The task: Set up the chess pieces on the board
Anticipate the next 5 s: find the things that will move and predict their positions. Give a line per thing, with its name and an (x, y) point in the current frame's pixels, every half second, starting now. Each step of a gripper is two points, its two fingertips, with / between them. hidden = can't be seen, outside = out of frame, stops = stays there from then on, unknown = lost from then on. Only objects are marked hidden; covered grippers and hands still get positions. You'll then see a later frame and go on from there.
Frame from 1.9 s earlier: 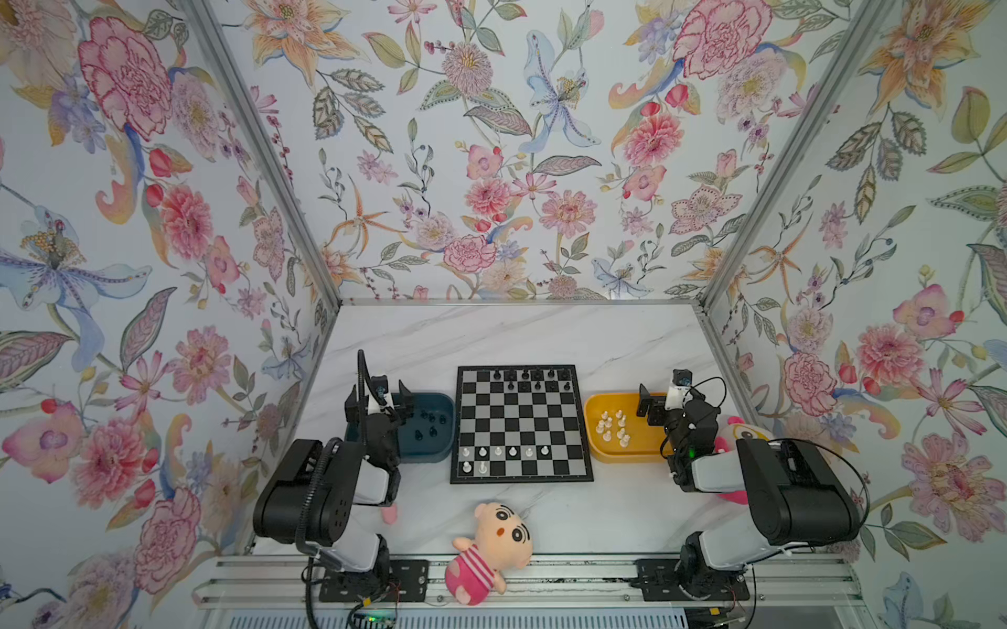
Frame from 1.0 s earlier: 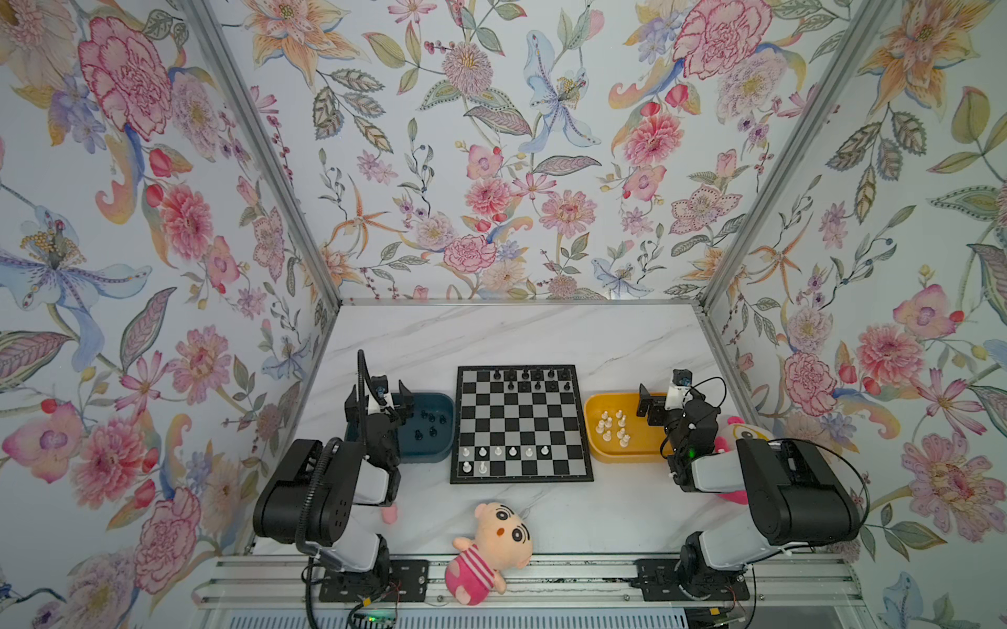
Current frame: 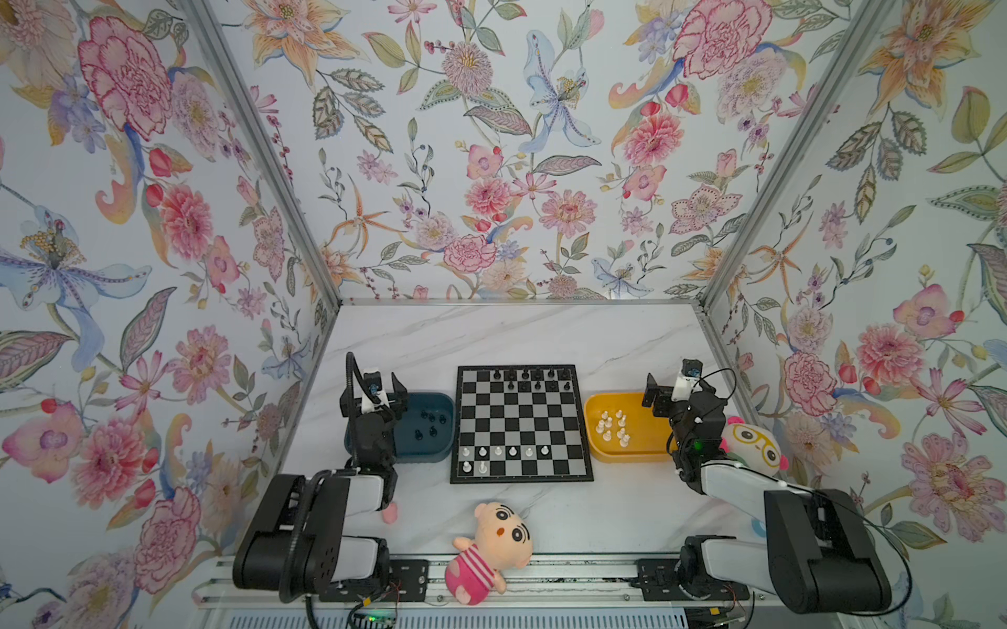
robot's left gripper: (352, 381)/(392, 375) (365, 349)/(403, 347) (399, 334)/(433, 337) stops
robot's right gripper: (650, 376)/(690, 379) (649, 373)/(690, 375) (628, 378)/(658, 377) (625, 402)/(647, 403) (624, 406)/(637, 407) (621, 409)/(632, 411) (620, 413)/(629, 414) stops

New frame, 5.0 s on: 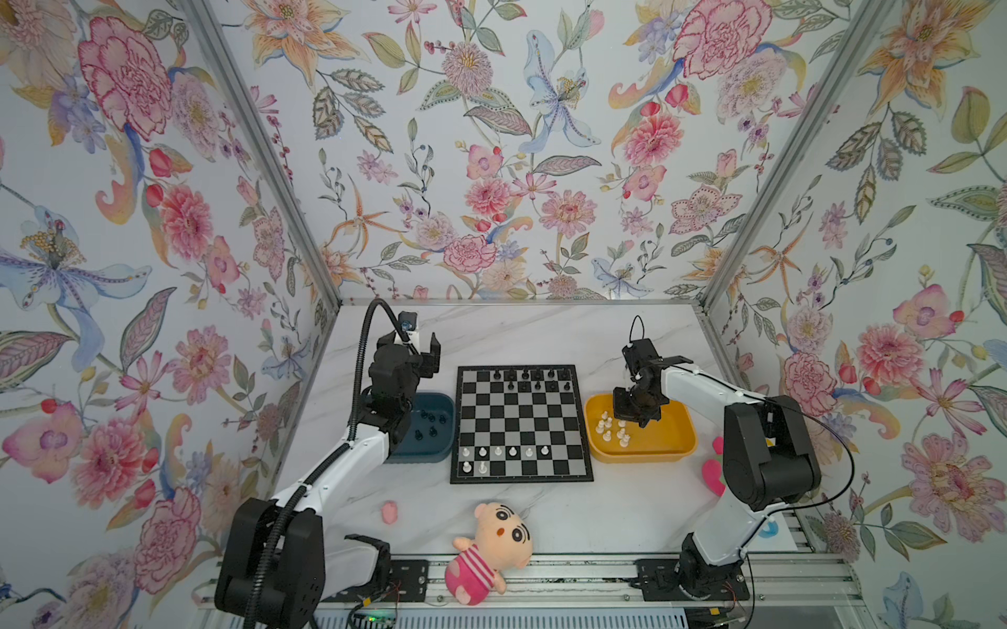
white chess piece: (622, 420) (623, 418) (629, 407) hidden hidden hidden hidden hidden hidden hidden (562, 465)
robot's right gripper: (622, 418)/(624, 418) (626, 418)/(628, 418) (629, 399)/(631, 400) (598, 413)/(599, 413) (575, 444)/(577, 443) (565, 451)/(566, 451) (562, 459)/(563, 459) (561, 460)/(562, 459) (560, 461)/(562, 460) (557, 465)/(568, 462) (578, 420)/(588, 419)

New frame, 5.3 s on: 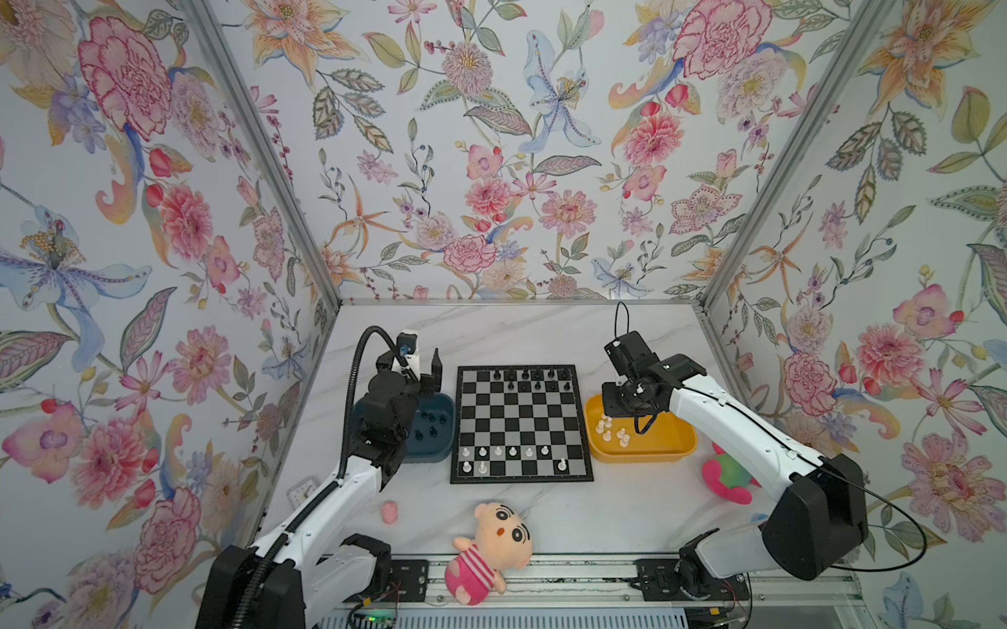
robot's right gripper: (610, 407)/(620, 407) (601, 417)/(613, 416) (596, 419)/(608, 418) (596, 423)/(607, 422) (596, 423)/(604, 423) (598, 423)/(601, 423) (603, 415)/(607, 415) (576, 411)/(580, 410) (540, 448)/(544, 446) (529, 460)/(533, 458) (526, 465)/(530, 463)

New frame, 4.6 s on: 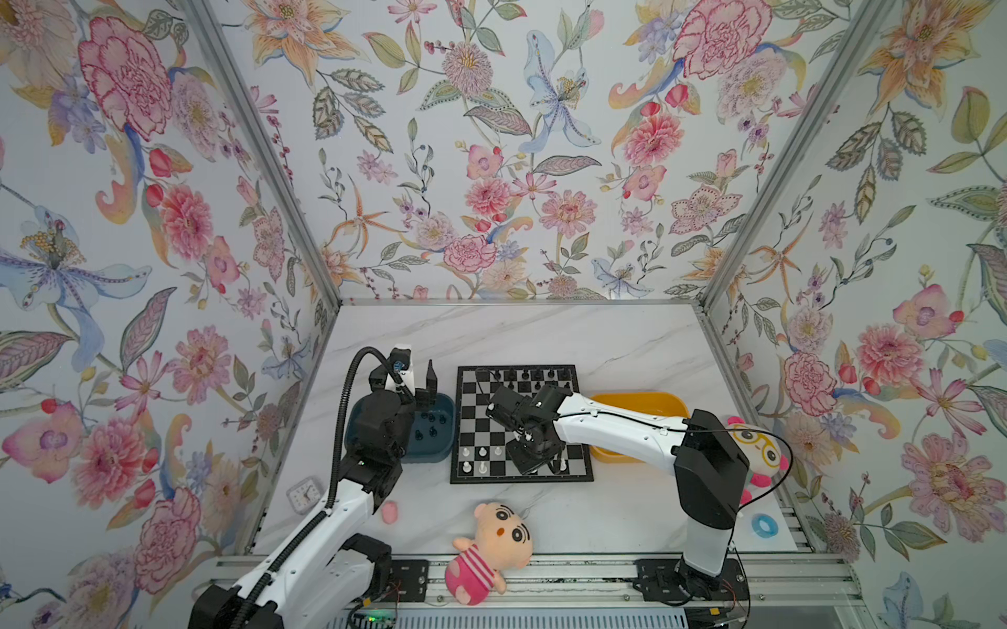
robot's left gripper: (393, 359)/(430, 362) (394, 359)/(431, 363) (394, 359)/(431, 363) (395, 359)/(431, 363) (395, 360)/(432, 363) (397, 353)/(433, 356) (405, 338)/(441, 342) stops
robot's right gripper: (529, 463)/(533, 461) (526, 465)/(529, 463) (526, 465)/(530, 463) (524, 467)/(533, 462) (542, 433)/(554, 428) (607, 404)/(619, 402) (614, 416)/(624, 415) (617, 417)/(624, 417) (605, 428)/(613, 427) stops

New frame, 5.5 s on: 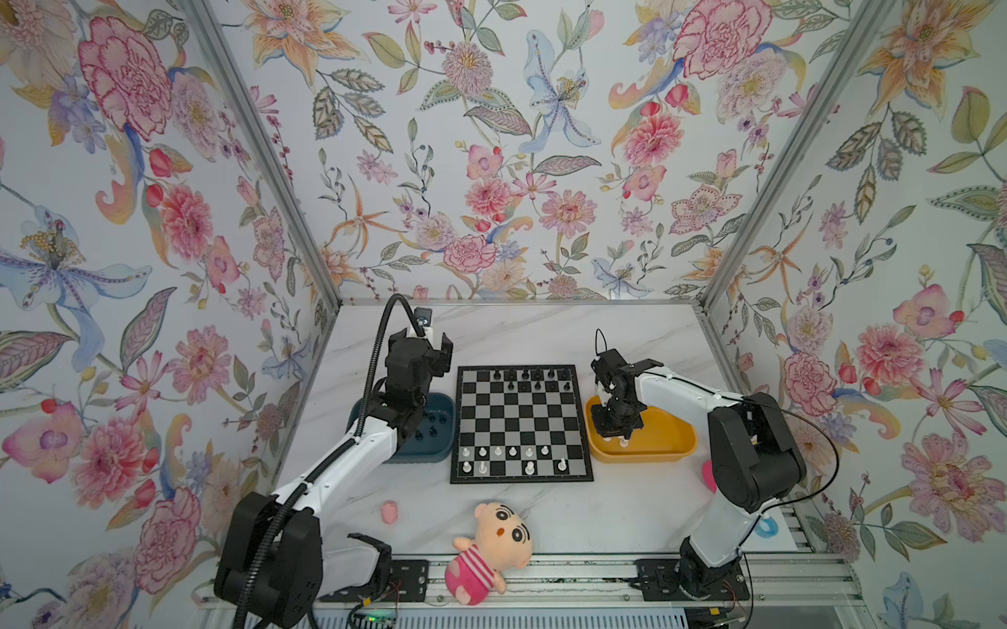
white chess piece: (607, 436) (607, 436) (608, 427) hidden hidden hidden hidden hidden hidden hidden (546, 467)
robot's left gripper: (408, 331)/(444, 336) (408, 331)/(444, 335) (408, 331)/(443, 336) (407, 338)/(443, 342) (407, 339)/(443, 343) (402, 344)/(439, 348) (400, 348)/(437, 352) stops
robot's right gripper: (603, 435)/(610, 434) (605, 437)/(609, 436) (607, 427)/(610, 427) (602, 412)/(605, 412) (569, 432)/(571, 431) (547, 450)/(550, 449) (547, 465)/(550, 463) (543, 467)/(546, 465) (544, 469)/(546, 468) (541, 471)/(550, 466) (546, 427)/(555, 423)

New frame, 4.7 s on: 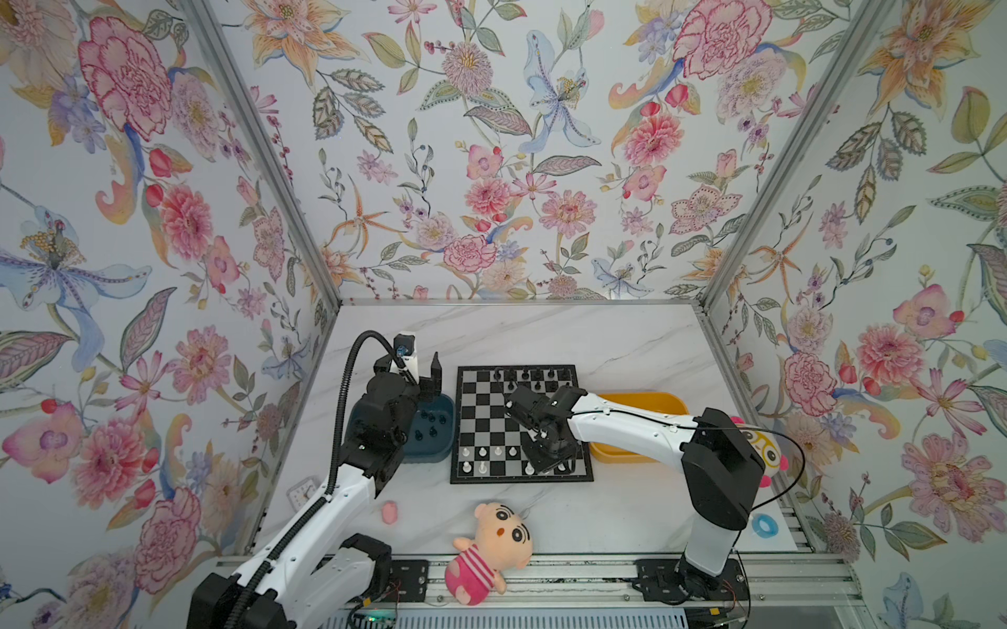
robot's left gripper: (400, 351)/(437, 355) (400, 349)/(436, 352) (391, 377)/(420, 377) (403, 402)/(427, 399) (413, 411)/(430, 409) (423, 423)/(439, 422) (422, 427)/(435, 427) (424, 432)/(436, 432) (426, 430)/(436, 430) stops
robot's right gripper: (542, 465)/(550, 460) (563, 406)/(572, 402) (599, 356)/(607, 356) (596, 357)/(603, 357) (592, 357)/(597, 357) (589, 358)/(594, 358) stops

